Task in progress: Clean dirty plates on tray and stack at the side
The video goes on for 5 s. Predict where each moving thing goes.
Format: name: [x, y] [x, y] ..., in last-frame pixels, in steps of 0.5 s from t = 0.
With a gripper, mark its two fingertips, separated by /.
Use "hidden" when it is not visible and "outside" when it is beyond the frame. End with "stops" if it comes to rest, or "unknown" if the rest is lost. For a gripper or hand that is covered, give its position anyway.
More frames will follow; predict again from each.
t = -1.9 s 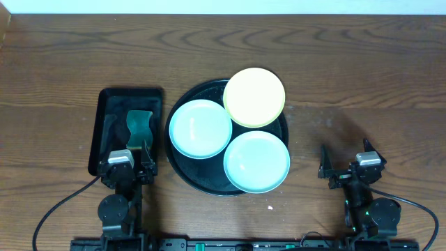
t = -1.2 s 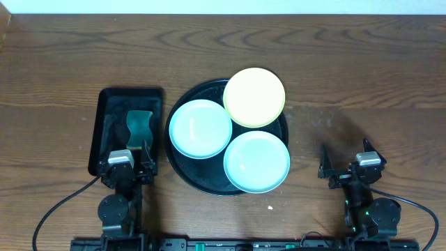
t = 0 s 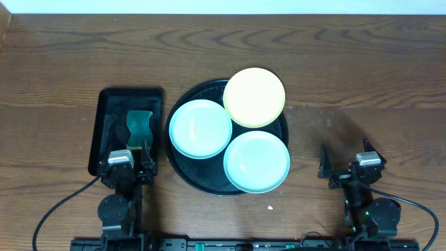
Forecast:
robot's left gripper: [115, 145]/[144, 142] [115, 145]/[144, 142] [115, 145]/[144, 142] [116, 148]/[144, 143] [108, 119]/[139, 116] [116, 108]/[146, 104] [108, 109]/[138, 103] [105, 115]/[133, 107] [107, 116]/[135, 108] [112, 123]/[136, 116] [133, 130]/[147, 128]
robot's right gripper: [323, 144]/[362, 139] [323, 144]/[362, 139] [325, 143]/[364, 139] [325, 141]/[364, 138] [323, 100]/[362, 96] [309, 82]/[342, 79] [250, 105]/[262, 105] [229, 117]/[236, 117] [228, 126]/[233, 126] stops

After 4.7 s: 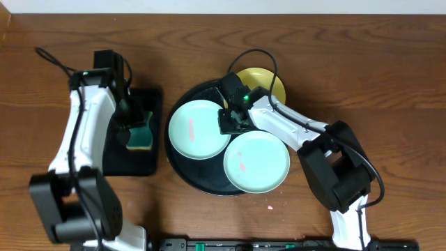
green and yellow sponge: [139, 130] [139, 129] [139, 126] [136, 120] [138, 125] [138, 125] [161, 125] [185, 126] [202, 131] [190, 134] [206, 117]
robot's left gripper: [119, 128]/[139, 124] [137, 128]/[147, 127] [139, 123]/[141, 122] [138, 123]/[140, 123] [140, 123]/[142, 123] [140, 123]/[142, 123] [149, 106]/[151, 105] [183, 123]/[184, 123] [208, 129]/[210, 129] [181, 133]/[183, 133] [205, 114]/[206, 113]

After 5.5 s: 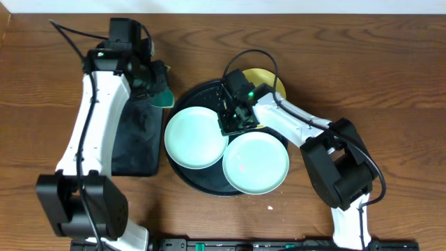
green and yellow sponge: [162, 89] [153, 91] [153, 91] [153, 91] [153, 91] [153, 91] [153, 91] [153, 91] [153, 91] [156, 94] [160, 98]
mint green plate: [197, 137] [212, 114] [216, 112] [216, 113] [257, 102] [321, 100] [326, 125] [327, 129] stops
mint green plate: [255, 163] [255, 163] [255, 163] [255, 163] [255, 163] [255, 163] [255, 163] [255, 163] [255, 163] [241, 157] [227, 150]
robot's left gripper: [160, 85]/[162, 85] [151, 87]/[153, 86] stops
robot's right gripper: [225, 129]/[225, 129] [240, 101]/[240, 101] [229, 89]/[229, 89] [236, 94]/[236, 94] [290, 74]/[290, 74] [367, 111]/[367, 111] [357, 135]/[357, 135] [339, 124]/[354, 129] [280, 152]/[290, 150] [281, 158]/[283, 158] [258, 149]/[258, 149]

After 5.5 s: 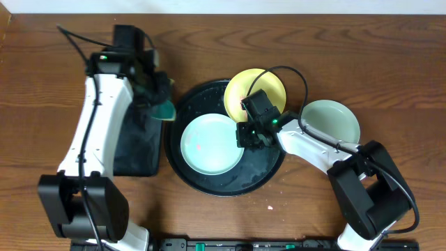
green and yellow sponge: [164, 101] [197, 138] [209, 151] [199, 150] [200, 145] [201, 140] [201, 144] [201, 144] [203, 137] [205, 130] [174, 108]
yellow plate: [255, 98] [255, 98] [253, 97] [254, 98] [252, 97] [250, 95] [248, 94] [246, 92] stops
robot's left gripper: [162, 98]/[164, 97] [192, 135]/[194, 135] [211, 147]/[213, 147] [208, 154]/[209, 153] [192, 139]/[194, 139] [206, 141]/[208, 141] [196, 150]/[198, 150] [195, 127]/[197, 127] [189, 115]/[191, 115] [206, 125]/[207, 126] [169, 102]/[171, 102]

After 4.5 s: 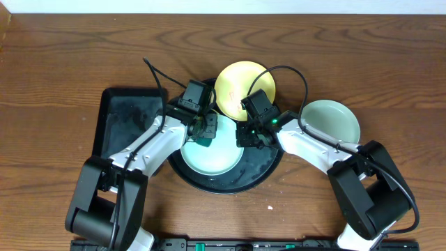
green and yellow sponge: [205, 130] [174, 108] [169, 114] stops
mint green plate: [212, 144] [212, 144] [212, 144] [220, 143] [233, 124] [242, 112] [242, 115] [264, 115] [336, 119] [331, 124] [328, 128]
robot's left gripper: [206, 125]/[207, 126] [169, 102]/[171, 102] [163, 109]/[165, 109] stops
robot's right gripper: [242, 137]/[242, 137] [242, 137]/[242, 137] [241, 139]/[241, 139] [250, 129]/[250, 129] [264, 115]/[264, 115] [269, 108]/[269, 108] [256, 121]/[256, 121] [308, 102]/[308, 102] [369, 128]/[369, 128] [354, 123]/[365, 130] [297, 74]/[315, 74]

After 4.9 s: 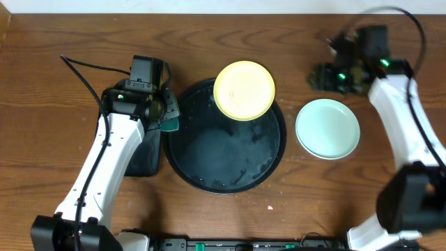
green and yellow sponge: [169, 114] [169, 114] [169, 114] [170, 114] [185, 116] [207, 128] [207, 131] [207, 133] [209, 135] [212, 136] [215, 136]
yellow plate: [245, 91] [245, 91] [245, 96] [224, 116] [218, 125] stops
robot's left gripper: [163, 109]/[165, 108] [163, 109]/[165, 108] [163, 109]/[165, 108] [164, 108]/[166, 107] [184, 111]/[186, 111] [208, 124]/[210, 124] [224, 125]/[226, 125] [195, 130]/[197, 129] [219, 124]/[221, 124] [201, 129]/[203, 129] [213, 120]/[214, 120]
robot's right gripper: [310, 80]/[328, 82] [266, 82]/[276, 78] [269, 83]/[269, 83] [252, 106]/[252, 106] [245, 119]/[245, 119] stops

